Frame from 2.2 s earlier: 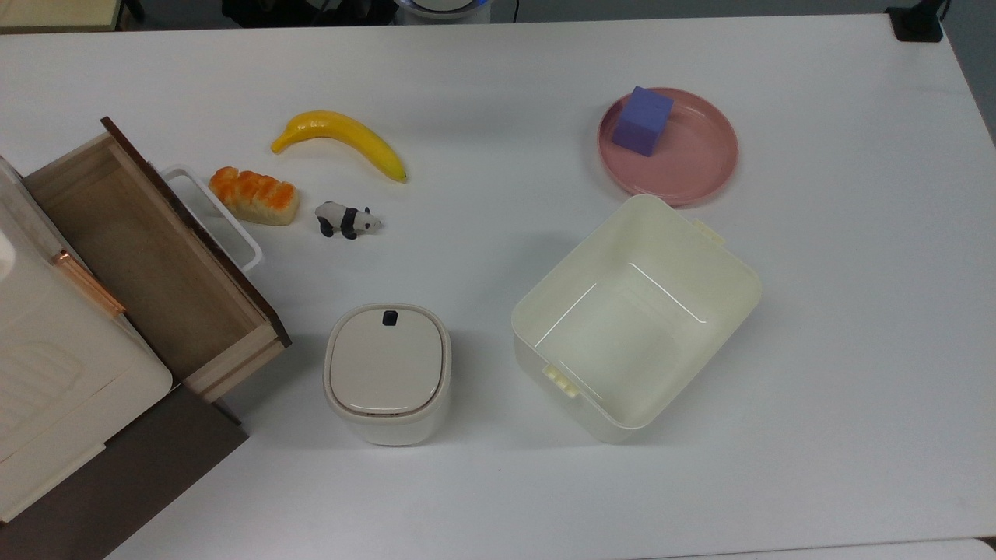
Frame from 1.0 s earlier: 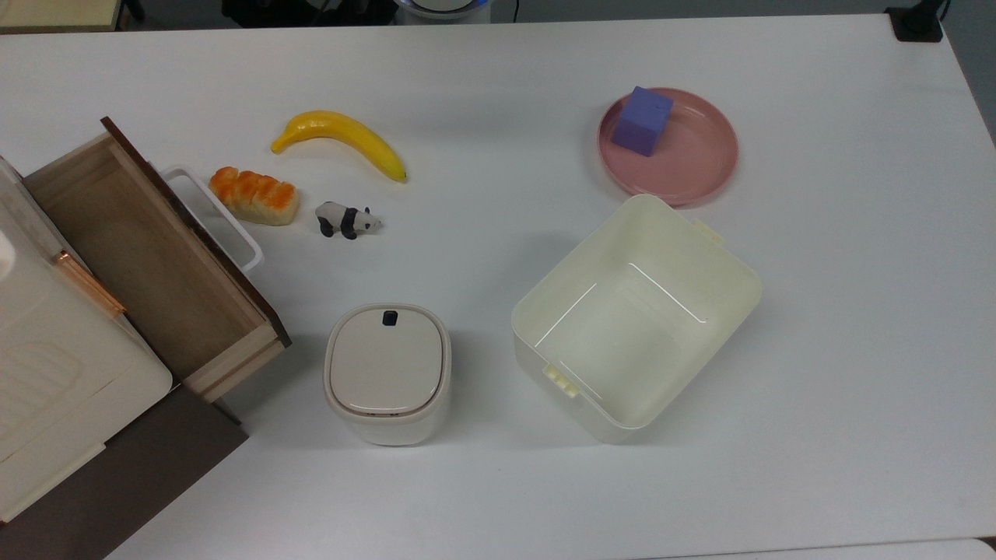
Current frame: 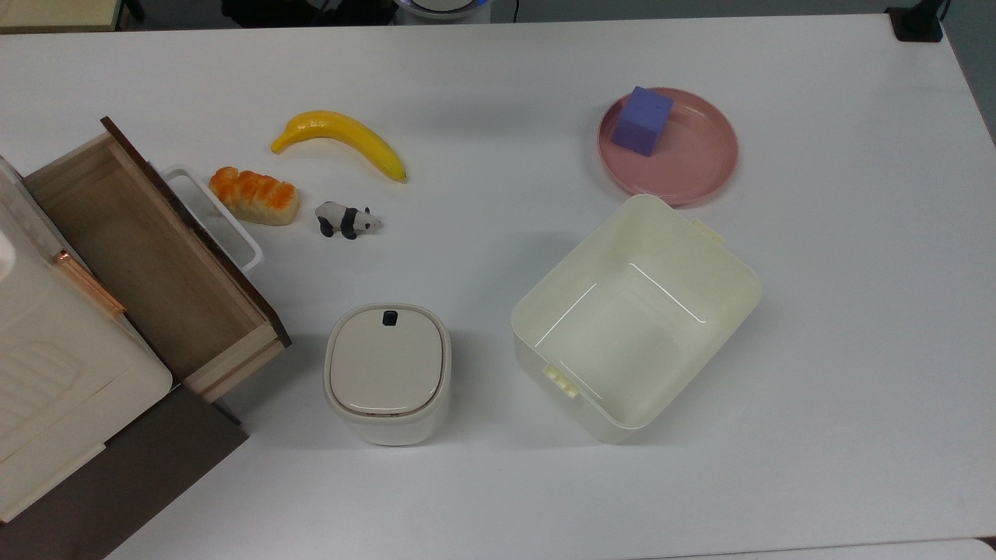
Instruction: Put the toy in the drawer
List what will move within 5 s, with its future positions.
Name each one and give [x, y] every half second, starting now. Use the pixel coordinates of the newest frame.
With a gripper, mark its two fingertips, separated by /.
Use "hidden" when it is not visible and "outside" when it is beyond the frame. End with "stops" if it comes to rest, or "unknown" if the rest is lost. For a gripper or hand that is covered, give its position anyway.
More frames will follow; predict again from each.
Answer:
gripper: outside outside [274, 3]/outside [266, 69]/[339, 43] [279, 128]/[332, 87] [289, 167]/[331, 119] [305, 226]/[355, 192] [329, 241]/[376, 205] [342, 242]/[378, 211] [351, 232]/[365, 223] [347, 232]/[362, 224]

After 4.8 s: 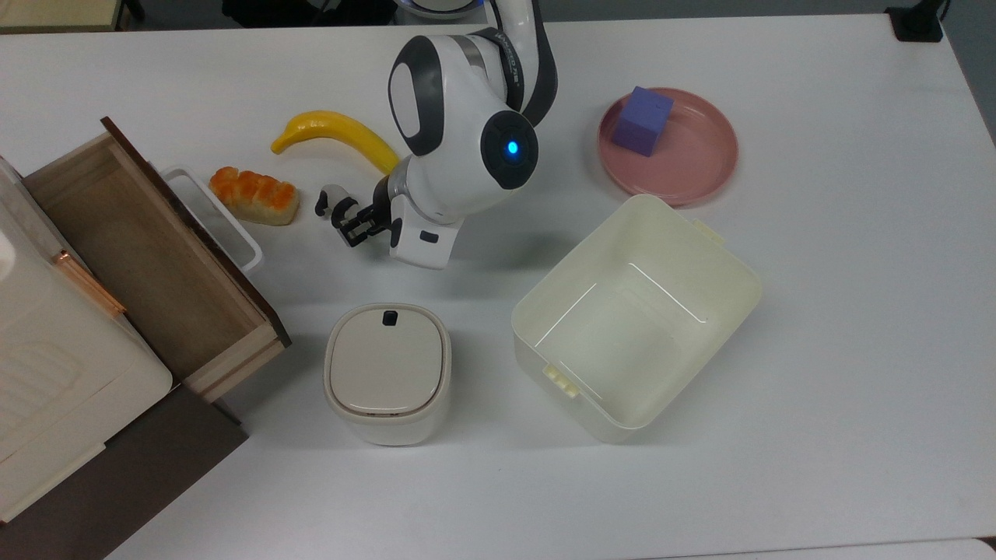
toy panda: [344, 210] [337, 198] [313, 172] [240, 152] [150, 148] [67, 152] [65, 182] [101, 200] stops
gripper: [350, 233]/[364, 223] [350, 222]/[366, 214] [313, 186]/[336, 182] [237, 167]/[263, 169] [136, 160]/[164, 166] [34, 158]/[63, 167] [32, 190]/[64, 200] [9, 175]/[103, 204] [7, 163]/[101, 194] [106, 73]/[195, 102] [195, 5]/[285, 25]

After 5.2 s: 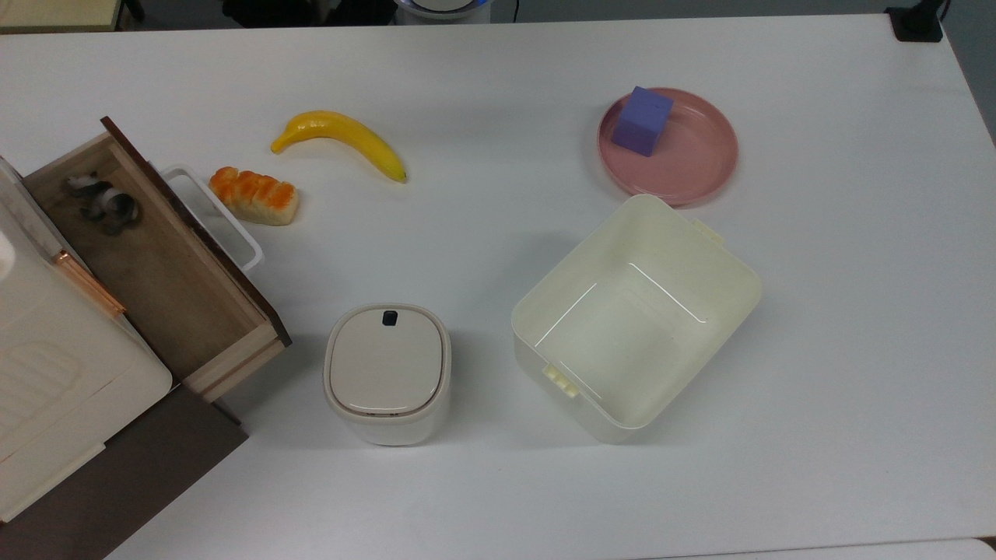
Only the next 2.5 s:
gripper: outside/[317, 16] [279, 9]/[369, 22] [304, 3]/[393, 11] [309, 14]/[398, 30] [293, 39]/[381, 56] [297, 27]/[384, 43]

